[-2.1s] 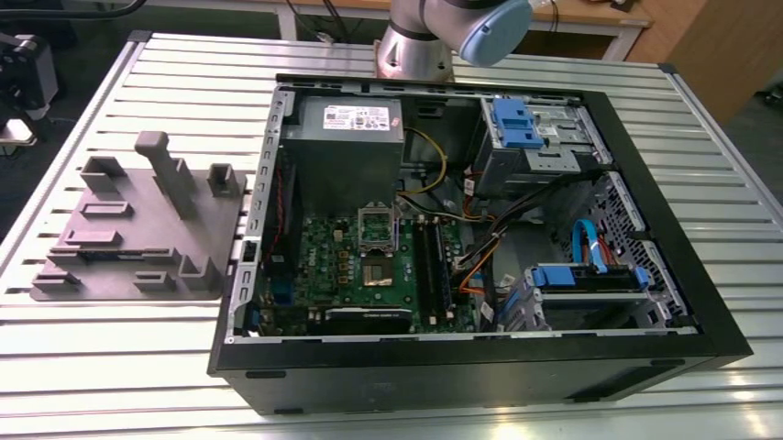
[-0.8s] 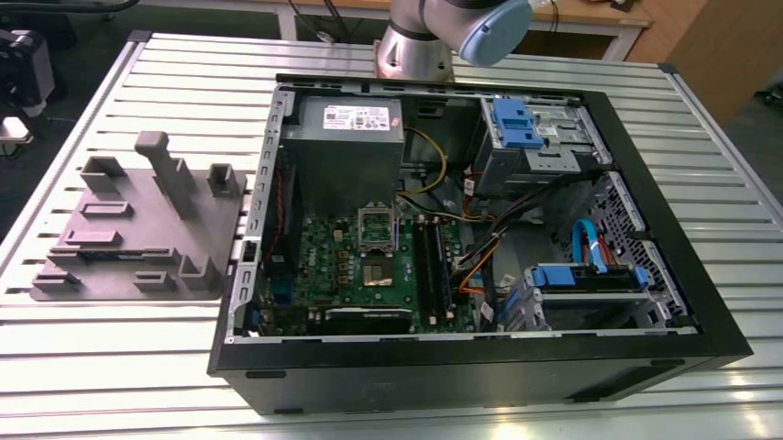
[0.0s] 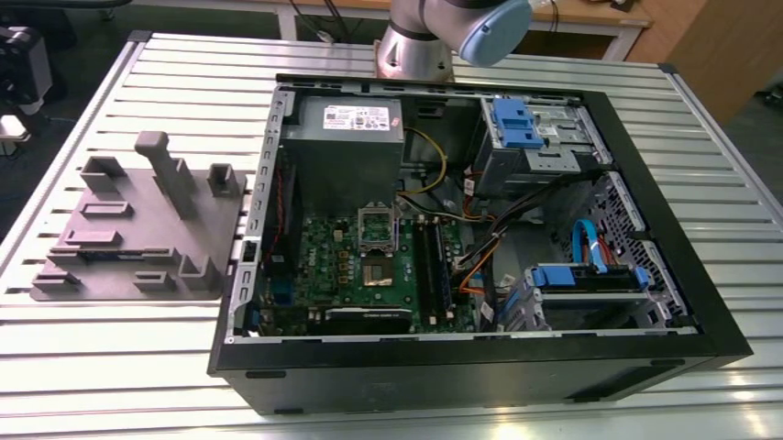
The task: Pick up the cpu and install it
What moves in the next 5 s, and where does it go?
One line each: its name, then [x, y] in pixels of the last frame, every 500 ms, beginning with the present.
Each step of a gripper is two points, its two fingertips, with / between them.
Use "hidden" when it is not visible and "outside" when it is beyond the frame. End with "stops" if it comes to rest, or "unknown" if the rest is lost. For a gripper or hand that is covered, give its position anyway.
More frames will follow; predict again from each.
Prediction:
square silver CPU: [10, 128] [8, 126] [6, 125] [4, 123] [3, 121] [1, 119] [0, 117] [0, 113] [0, 112] stops
gripper: [45, 144]/[5, 143] [43, 142]/[3, 142] [42, 141]/[1, 141] [39, 139]/outside [37, 138]/outside [35, 137]/outside [31, 134]/outside [26, 130]/outside [26, 129]/outside [26, 128]/outside [30, 122]/outside

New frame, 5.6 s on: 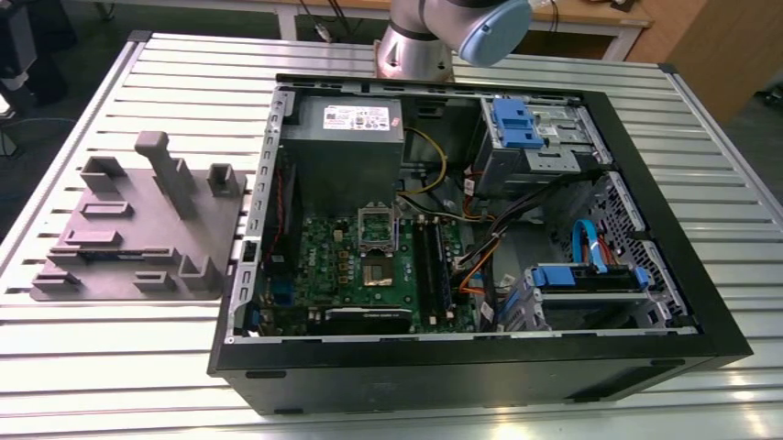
square silver CPU: [0, 106] [1, 106] [4, 106] [7, 106] [10, 106] [12, 106] [15, 106] [29, 106] [40, 106] stops
gripper: [31, 122]/outside [35, 122]/outside [39, 122]/outside [43, 122]/[1, 121] [44, 122]/[2, 121] [46, 122]/[3, 121] [47, 122]/[4, 121] [70, 122]/[28, 121] [76, 122]/[34, 121] stops

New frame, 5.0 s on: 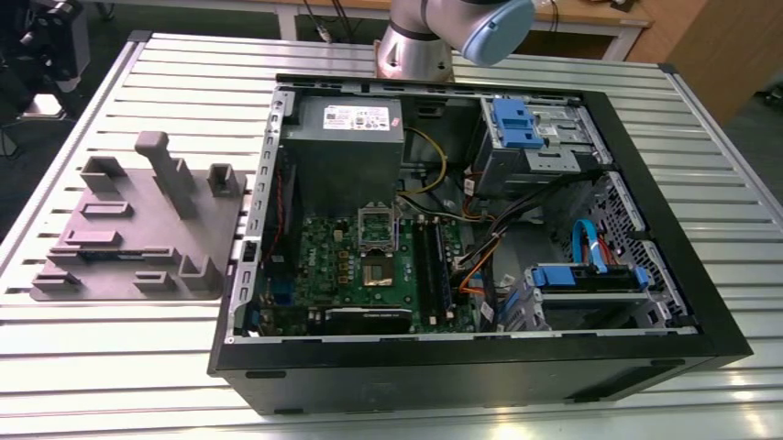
square silver CPU: [44, 106] [58, 107] [66, 108] [66, 108] [71, 108] [74, 108] [76, 108] [78, 108] stops
gripper: [78, 122]/[36, 121] [98, 122]/[56, 122] [100, 122]/[58, 122] [100, 122]/[58, 122] [104, 122]/[63, 122] [106, 122]/[65, 122] [108, 122]/[66, 122] [109, 122]/[68, 122] [114, 122]/[72, 122] stops

